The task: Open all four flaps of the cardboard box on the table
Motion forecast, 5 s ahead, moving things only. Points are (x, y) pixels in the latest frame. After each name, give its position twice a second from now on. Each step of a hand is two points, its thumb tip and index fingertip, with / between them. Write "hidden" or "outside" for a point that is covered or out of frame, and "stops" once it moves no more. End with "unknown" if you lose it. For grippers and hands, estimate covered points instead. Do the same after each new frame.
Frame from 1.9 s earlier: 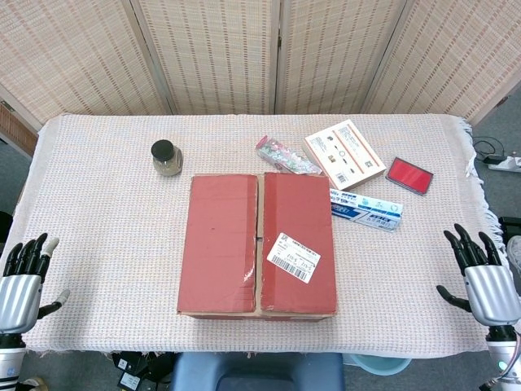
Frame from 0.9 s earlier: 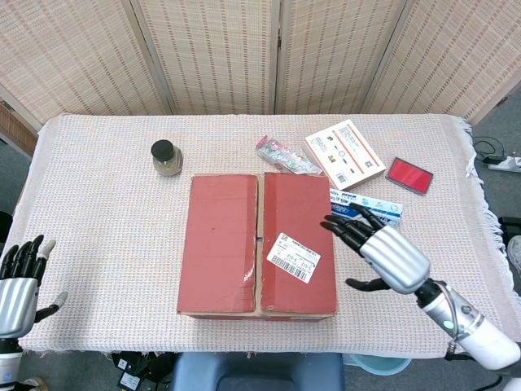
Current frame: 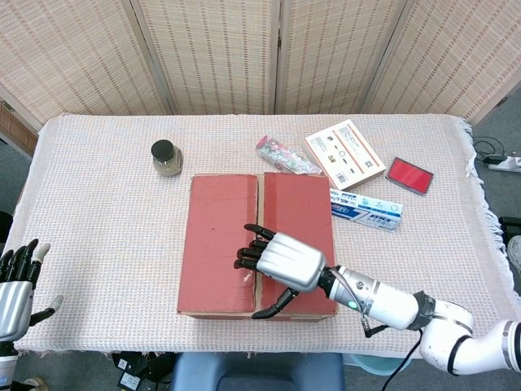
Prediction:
red cardboard box: (257, 246) (257, 246) (258, 246) (259, 246) (263, 245) (271, 245) (275, 246) stops
left robot hand: (61, 296)/(48, 244) (58, 296)/(44, 245) (58, 296)/(45, 243) (60, 292)/(47, 240) (65, 283)/(53, 231) (83, 272)/(77, 218) (130, 280)/(141, 222) (195, 312)/(224, 254) (245, 333)/(274, 282) (256, 324)/(273, 276) (249, 319)/(262, 270)
right robot hand: (253, 316)/(235, 266) (245, 318)/(233, 271) (252, 314)/(247, 271) (269, 307)/(268, 265) (308, 300)/(310, 255) (360, 294)/(366, 254) (392, 290)/(399, 256) (402, 286)/(410, 253) (408, 283)/(415, 252) (412, 281)/(419, 252) (415, 280)/(423, 251)

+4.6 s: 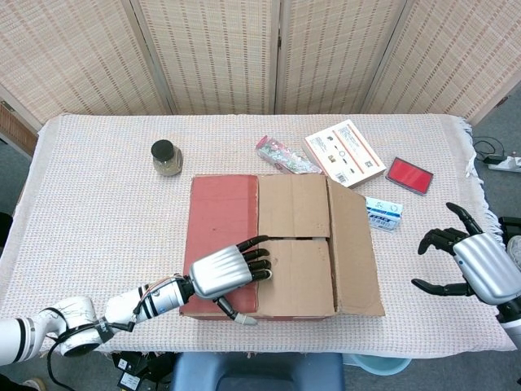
red cardboard box: (277, 246) (276, 246) (276, 245) (276, 245) (265, 243) (254, 244) (254, 246) stops
left robot hand: (256, 322)/(271, 275) (247, 319)/(260, 269) (235, 313)/(245, 261) (210, 299)/(218, 247) (180, 280)/(182, 230) (156, 262)/(155, 217) (149, 253)/(146, 211) (144, 250)/(138, 209) (136, 255)/(129, 213) (132, 256)/(125, 215) (129, 256)/(123, 215)
right robot hand: (413, 281)/(420, 253) (416, 279)/(423, 251) (418, 277)/(426, 250) (421, 276)/(427, 248) (421, 275)/(428, 247) (413, 277)/(422, 247) (378, 275)/(375, 227) (333, 264)/(312, 203) (309, 251)/(284, 195) (296, 243)/(269, 189) (296, 226)/(273, 171)

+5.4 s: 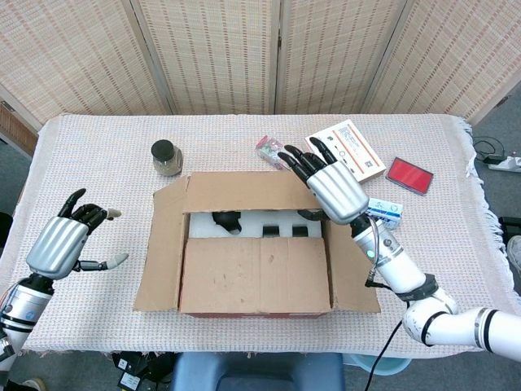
red cardboard box: (258, 245) (258, 244) (257, 228) (257, 237) (257, 240) (257, 240) (257, 243) stops
left robot hand: (127, 255)/(121, 214) (125, 257)/(119, 215) (137, 263)/(134, 218) (163, 267)/(169, 224) (194, 266)/(202, 227) (225, 265)/(234, 230) (233, 268)/(238, 238) (229, 271)/(238, 243) (217, 277)/(232, 249) (185, 291)/(210, 268) (160, 299)/(195, 279)
right robot hand: (299, 212)/(278, 154) (306, 173)/(288, 114) (314, 146)/(303, 86) (325, 148)/(318, 85) (344, 165)/(338, 102) (365, 185)/(361, 122) (372, 183)/(370, 122) (379, 181)/(379, 119) (385, 178)/(389, 115) (388, 177)/(394, 112) (388, 176)/(394, 112)

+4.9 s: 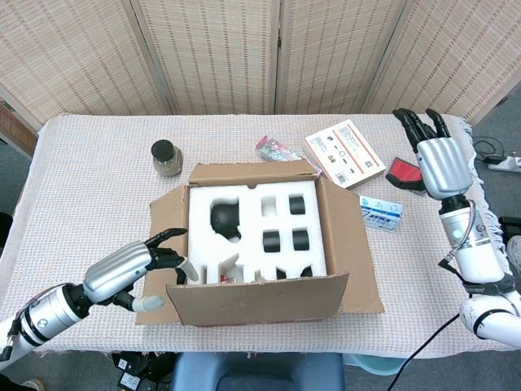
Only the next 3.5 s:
red cardboard box: (258, 247) (258, 247) (258, 247) (258, 254) (259, 270) stops
left robot hand: (162, 301)/(196, 279) (150, 293)/(192, 283) (154, 302)/(197, 307) (176, 312)/(208, 322) (179, 300)/(209, 306) (147, 242)/(158, 220) (111, 233)/(104, 202) (97, 259)/(85, 222)
right robot hand: (388, 176)/(394, 112) (388, 176)/(396, 112) (389, 177)/(396, 112) (391, 178)/(399, 115) (396, 180)/(404, 117) (411, 199)/(418, 138) (435, 231)/(446, 173) (445, 259)/(460, 203)

